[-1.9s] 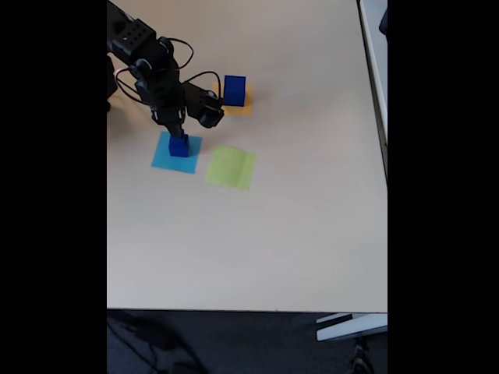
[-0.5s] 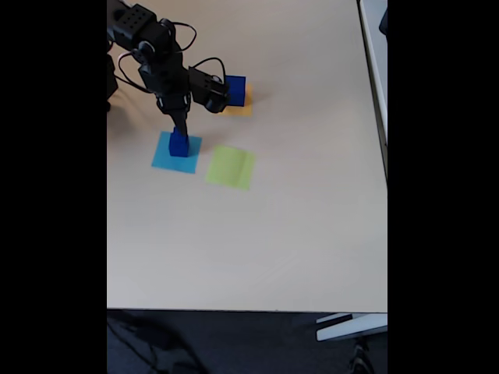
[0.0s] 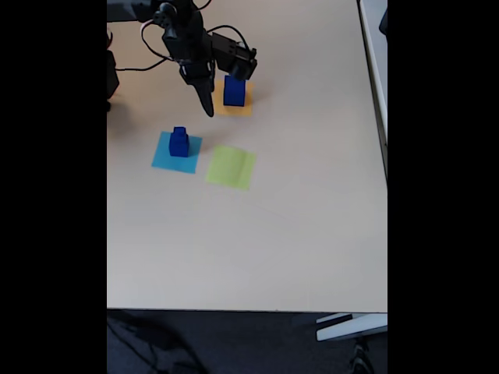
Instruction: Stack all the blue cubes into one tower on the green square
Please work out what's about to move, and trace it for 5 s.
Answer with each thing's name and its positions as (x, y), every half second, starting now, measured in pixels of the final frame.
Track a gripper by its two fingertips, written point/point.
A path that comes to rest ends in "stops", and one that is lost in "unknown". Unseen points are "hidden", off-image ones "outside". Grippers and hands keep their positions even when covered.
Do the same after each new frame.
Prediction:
large blue cube: (235, 90) (235, 90) (235, 90) (235, 90) (235, 90) (236, 95) (235, 103) (230, 122) (230, 136) (238, 144) (235, 152)
gripper: (214, 94)/(212, 116) (245, 63)/(242, 89) (247, 60)/(244, 84) (241, 78)/(239, 100) (239, 81)/(237, 98) (239, 86)/(237, 101) (239, 91)/(238, 107) (233, 110)/(233, 126) (234, 125)/(233, 142) (244, 133)/(241, 150) (240, 144)/(237, 160)

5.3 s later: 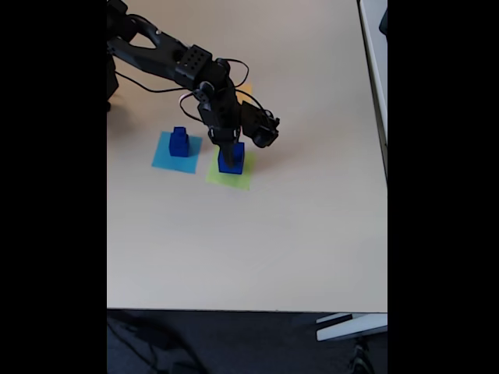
gripper: (236, 147)/(233, 164) (234, 150)/(231, 167) (236, 152)/(233, 169) (237, 152)/(234, 170) (238, 152)/(235, 173) (247, 147)/(247, 170) (257, 120)/(259, 142) (243, 91)/(245, 112) (224, 89)/(228, 109) (209, 98)/(212, 117) (193, 112)/(194, 131)

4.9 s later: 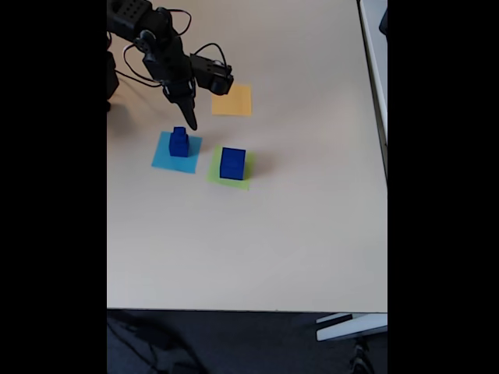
gripper: (195, 108)/(196, 128) (189, 118)/(188, 135) (183, 124)/(182, 140) (183, 126)/(182, 140) (183, 127)/(182, 138) (182, 129)/(182, 134) (183, 130)/(183, 133) (184, 129)/(184, 132) (193, 127)/(193, 129) (219, 140)/(218, 142) (233, 150)/(233, 152)

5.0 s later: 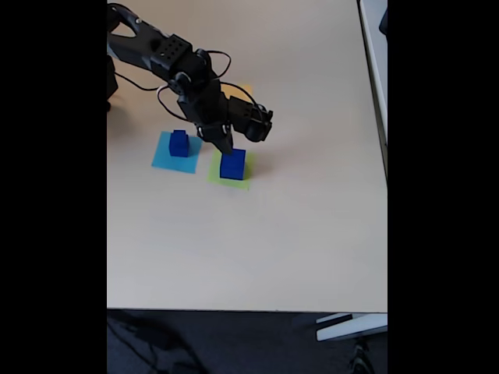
gripper: (233, 150)/(233, 152) (244, 149)/(243, 151) (238, 151)/(238, 154) (236, 155)/(236, 157) (236, 155)/(235, 160) (239, 156)/(237, 166) (267, 134)/(268, 145) (238, 91)/(239, 102) (208, 95)/(210, 108) (195, 107)/(195, 120) (189, 122)/(189, 135)

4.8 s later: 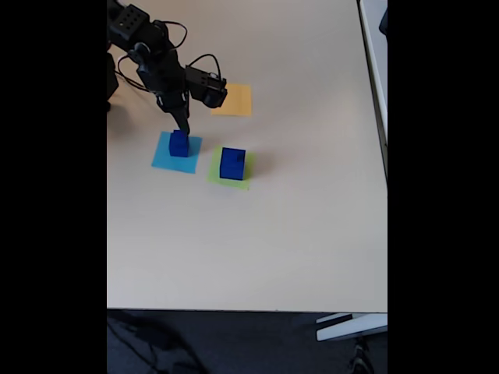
small blue cube: (179, 137) (179, 137) (179, 137) (182, 134) (190, 127) (198, 120) (208, 113) (223, 105) (225, 102) (230, 98) (232, 97)
gripper: (190, 119)/(189, 132) (188, 124)/(187, 137) (184, 129)/(183, 141) (181, 131)/(180, 141) (183, 132)/(182, 140) (191, 125)/(190, 133) (212, 108)/(211, 115) (225, 102)/(225, 109) (227, 97)/(227, 104) (232, 94)/(231, 101) (232, 91)/(231, 98)

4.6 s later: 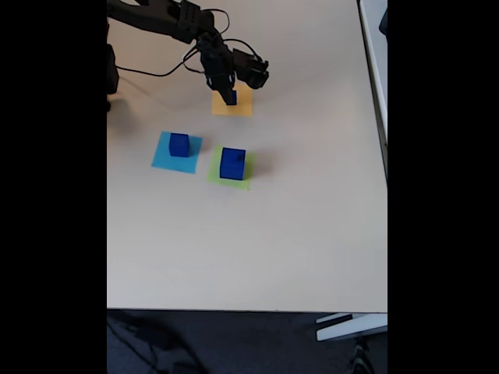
gripper: (233, 94)/(232, 101) (231, 92)/(231, 98) (236, 92)/(236, 100) (242, 91)/(244, 103) (258, 88)/(262, 101) (251, 111)/(253, 123) (246, 133)/(244, 145) (243, 145)/(242, 157) (239, 149)/(238, 160) (238, 151)/(236, 160) (236, 154)/(234, 162)

